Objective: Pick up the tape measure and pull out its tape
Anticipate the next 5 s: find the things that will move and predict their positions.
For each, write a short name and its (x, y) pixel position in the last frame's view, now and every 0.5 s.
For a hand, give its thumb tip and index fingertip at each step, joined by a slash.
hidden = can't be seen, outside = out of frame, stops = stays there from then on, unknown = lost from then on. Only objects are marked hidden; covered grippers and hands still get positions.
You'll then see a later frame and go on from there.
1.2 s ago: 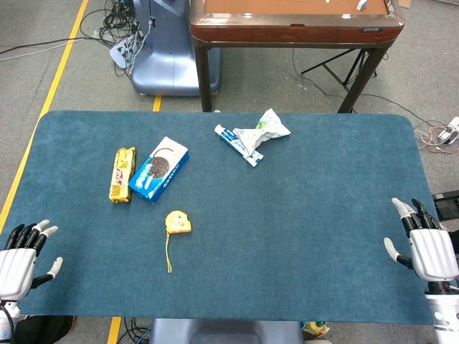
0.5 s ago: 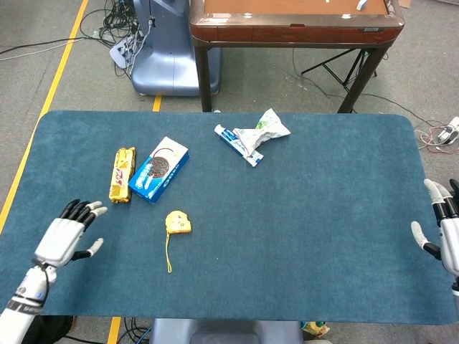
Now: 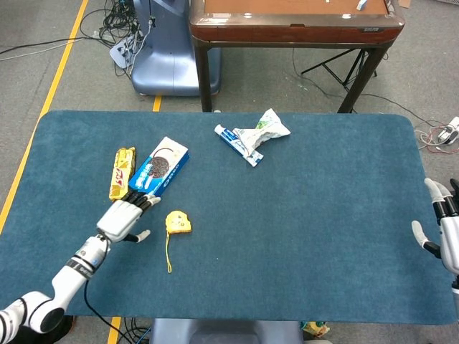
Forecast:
yellow tape measure: (178, 222) (178, 222) (177, 223) (174, 229) (172, 229) (174, 230) (174, 228) (170, 217) (174, 203) (186, 201) (194, 201)
left robot hand: (148, 231)/(160, 199) (167, 236)/(179, 202) (173, 240)/(185, 209) (172, 244)/(184, 216) (165, 242)/(176, 214) (168, 242)/(176, 214) (171, 241)/(176, 213) (168, 230)/(170, 203) (173, 218)/(173, 188) (185, 216)/(184, 185) (193, 217)/(192, 186)
right robot hand: (414, 222)/(426, 179) (420, 226)/(434, 183) (426, 230)/(441, 187) (429, 233)/(446, 190) (432, 235)/(450, 192) (433, 236)/(451, 193) (425, 235)/(440, 192) (369, 229)/(370, 188) (274, 230)/(261, 187) (228, 221)/(216, 177) (213, 215)/(201, 170)

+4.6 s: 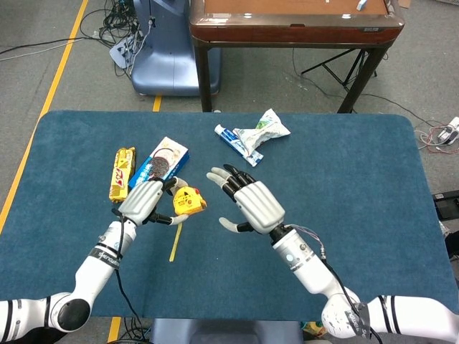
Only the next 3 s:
yellow tape measure: (189, 201) (195, 201) (193, 201) (190, 200) (183, 198) (177, 198) (163, 203)
left robot hand: (187, 216)/(186, 185) (194, 217)/(194, 186) (192, 216)/(192, 186) (189, 215)/(188, 185) (182, 212)/(181, 183) (176, 212)/(175, 183) (161, 217)/(161, 189)
right robot hand: (220, 219)/(208, 175) (211, 214)/(199, 169) (210, 209)/(200, 165) (210, 203)/(202, 165) (215, 196)/(213, 182) (223, 193)/(223, 189) (250, 188)/(250, 183)

